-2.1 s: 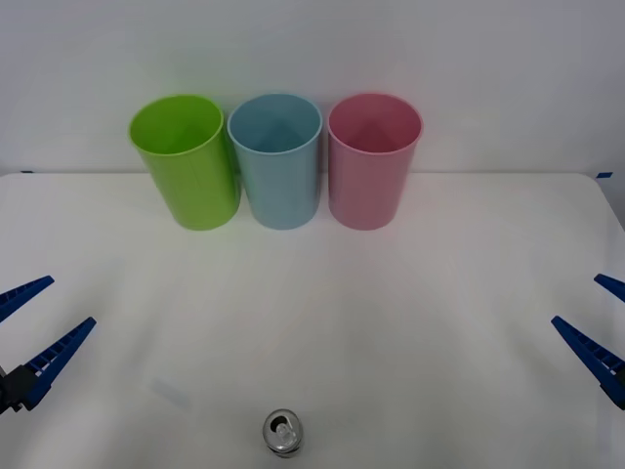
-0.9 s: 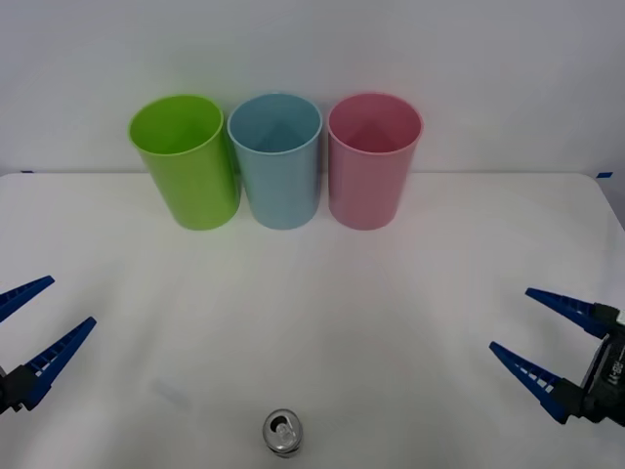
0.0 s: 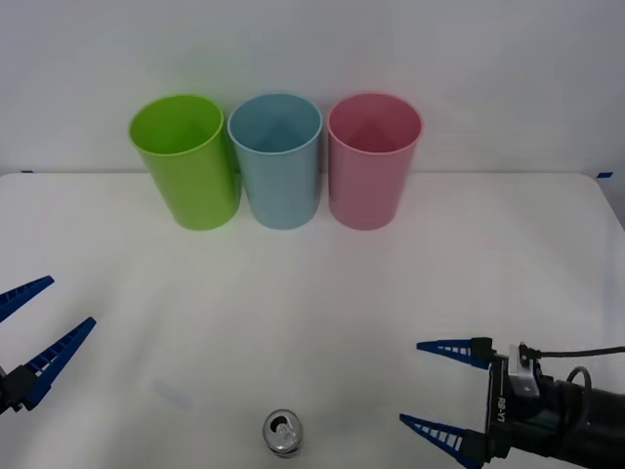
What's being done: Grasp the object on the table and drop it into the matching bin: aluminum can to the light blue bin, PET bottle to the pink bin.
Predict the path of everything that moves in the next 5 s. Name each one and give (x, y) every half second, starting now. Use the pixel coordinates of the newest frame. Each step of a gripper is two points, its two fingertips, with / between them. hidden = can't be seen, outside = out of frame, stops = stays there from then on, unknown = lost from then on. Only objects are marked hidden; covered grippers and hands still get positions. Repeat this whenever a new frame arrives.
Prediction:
aluminum can: (283, 433) (283, 433) (283, 433) (283, 433) (283, 433) (283, 433) (283, 430) (284, 420) (290, 406) (315, 367) (340, 313)
robot's right gripper: (404, 412)/(419, 347) (365, 444)/(372, 368) (335, 462)/(340, 383) (302, 466)/(310, 387) (273, 467)/(284, 391) outside/(274, 393) (264, 446)/(270, 408) (266, 426)/(267, 421) (275, 407)/(276, 402) (297, 377)/(299, 372) (316, 303)/(318, 299)

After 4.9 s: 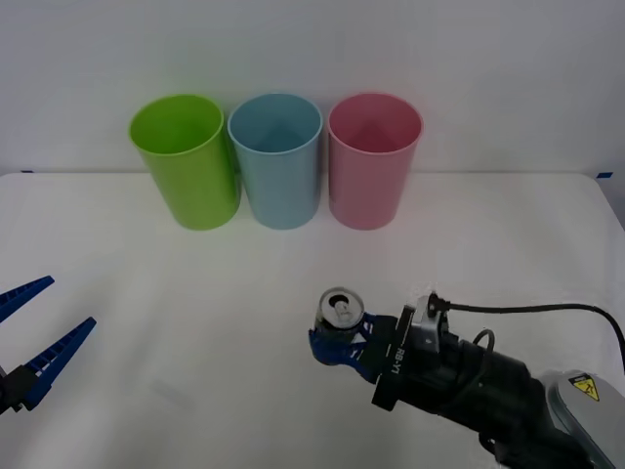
aluminum can: (338, 323) (347, 249) (338, 183) (306, 121) (282, 89) (279, 81) (279, 76) hidden hidden hidden hidden
robot's right gripper: (313, 315)/(315, 311) (323, 232)/(326, 228) (313, 167)/(317, 164) (285, 112)/(289, 110) (266, 80)/(270, 78) (263, 66)/(267, 65) (270, 66)/(274, 65) (248, 75)/(292, 59) (239, 80)/(296, 60) (239, 104)/(297, 77) (276, 168)/(329, 127)

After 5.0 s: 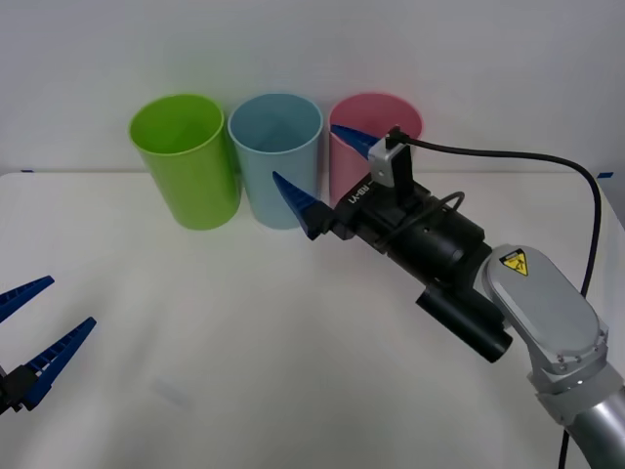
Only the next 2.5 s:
robot's right gripper: (276, 168)/(329, 127) (323, 227)/(367, 174) (372, 262)/(410, 206) (424, 297)/(461, 241) (476, 340)/(511, 284) (505, 364)/(543, 309)

